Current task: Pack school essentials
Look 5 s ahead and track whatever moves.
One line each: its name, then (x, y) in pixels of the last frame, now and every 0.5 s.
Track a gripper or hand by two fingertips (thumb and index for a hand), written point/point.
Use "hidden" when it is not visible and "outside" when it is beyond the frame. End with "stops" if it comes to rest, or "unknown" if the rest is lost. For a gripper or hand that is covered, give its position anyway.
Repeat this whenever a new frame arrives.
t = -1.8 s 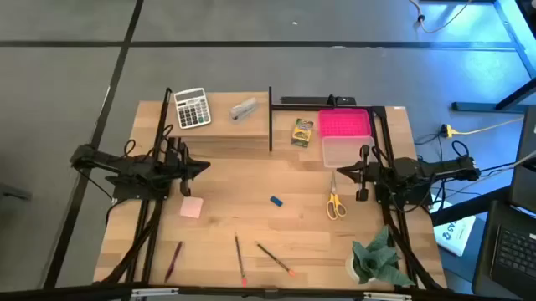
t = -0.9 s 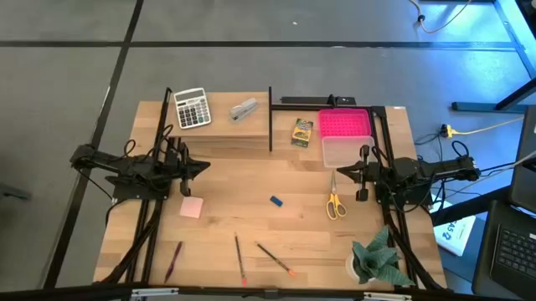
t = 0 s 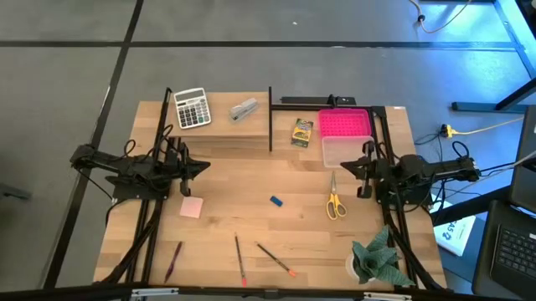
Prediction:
robot's left gripper: (211, 165)/(211, 165) (211, 165)/(211, 165) (202, 152)/(202, 152) (205, 133)/(205, 133) (222, 152)/(222, 152) stops
robot's right gripper: (341, 164)/(341, 164) (353, 143)/(353, 142) (351, 127)/(351, 127) (347, 136)/(347, 136) (348, 187)/(348, 187) (338, 197)/(341, 194) (325, 203)/(333, 196) (323, 214)/(331, 206) (325, 219)/(333, 212) (323, 218)/(331, 211) (320, 218)/(328, 212)

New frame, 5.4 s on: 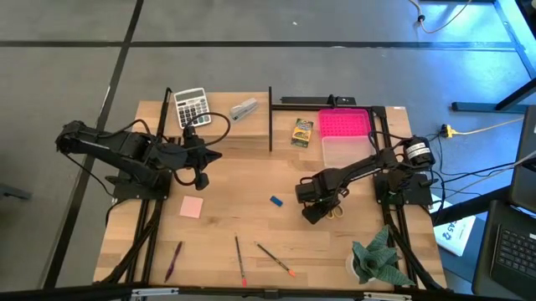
yellow-handled scissors: (334, 198) (331, 196) hidden (353, 160) hidden hidden hidden hidden hidden hidden hidden
robot's right gripper: (324, 214)/(328, 211) (325, 213)/(326, 212) (322, 210)/(323, 209) (344, 190)/(345, 188) (356, 168)/(356, 166) (363, 164)/(363, 162) (365, 165)/(365, 163) (359, 163)/(359, 161) (363, 166)/(363, 164) stops

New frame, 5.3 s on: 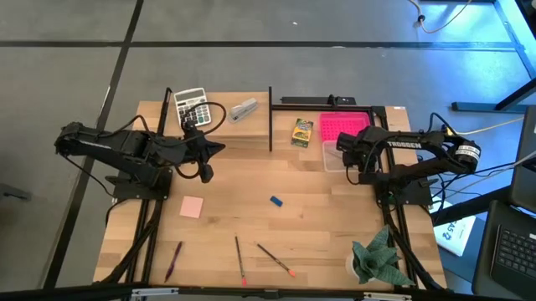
clear pencil case with pink lid: (348, 142) (348, 142) (348, 142) (347, 144) (345, 146) (344, 148) (344, 151) (342, 151) (343, 151) stops
robot's right gripper: (366, 170)/(366, 165) (353, 170)/(354, 166) (349, 167)/(350, 163) (347, 172)/(348, 168) (344, 178)/(344, 174) (340, 171)/(340, 166) (315, 151)/(317, 146) (303, 143)/(306, 138) (293, 142)/(301, 137) (299, 155)/(307, 150) (308, 148)/(316, 143)

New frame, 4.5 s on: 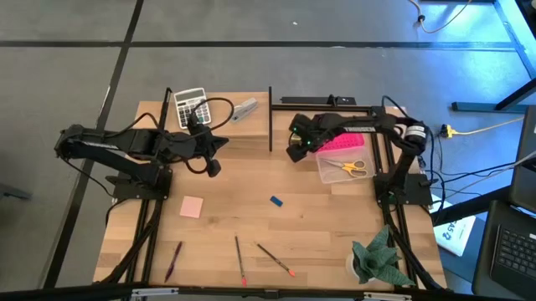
robot's right gripper: (299, 155)/(307, 150) (308, 148)/(316, 143) (301, 142)/(311, 138) (290, 136)/(299, 135) (291, 133)/(301, 133) (292, 132)/(303, 131) (290, 129)/(308, 129) (291, 129)/(310, 130) stops

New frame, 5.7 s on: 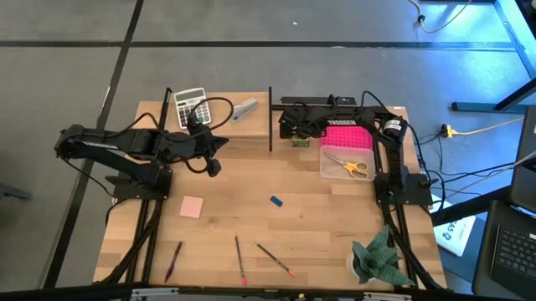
yellow and green crayon box: (301, 133) (301, 133) (299, 133) (301, 132) (312, 132) (325, 132) (338, 139) (348, 155) (351, 159) (355, 161) (356, 161)
human hand: outside outside outside outside outside outside outside outside (35, 67)/(45, 69) (59, 154)/(69, 153) outside
robot's left gripper: (228, 140)/(228, 140) (228, 140)/(228, 140) (228, 140)/(228, 140) (228, 140)/(228, 140) (228, 140)/(228, 140) (230, 146)/(230, 146) (243, 152)/(243, 152) (260, 159)/(260, 159) (265, 158)/(265, 158) stops
robot's right gripper: (292, 133)/(309, 133) (293, 133)/(309, 133) (291, 139)/(306, 134) (292, 135)/(305, 127) (304, 140)/(314, 128) (315, 139)/(324, 124) (340, 152)/(347, 136) (349, 166)/(351, 149) (352, 167)/(353, 151) (358, 170)/(359, 153) (357, 168)/(358, 152)

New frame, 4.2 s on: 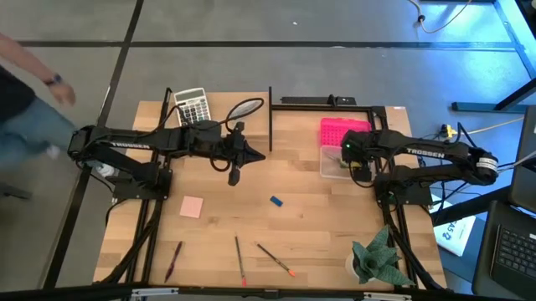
human hand: (63, 105)/(72, 105) (57, 187)/(66, 184) outside outside outside outside outside outside outside outside outside
robot's left gripper: (265, 158)/(265, 158) (265, 158)/(265, 158) (265, 158)/(265, 158) (262, 138)/(262, 138) stops
robot's right gripper: (355, 168)/(356, 152) (357, 169)/(358, 152) (357, 168)/(358, 152) (356, 168)/(357, 152) (356, 168)/(357, 152) (356, 169)/(357, 152) (356, 168)/(357, 151) (357, 166)/(359, 147) (343, 160)/(350, 144) (329, 169)/(336, 153) (327, 173)/(334, 158)

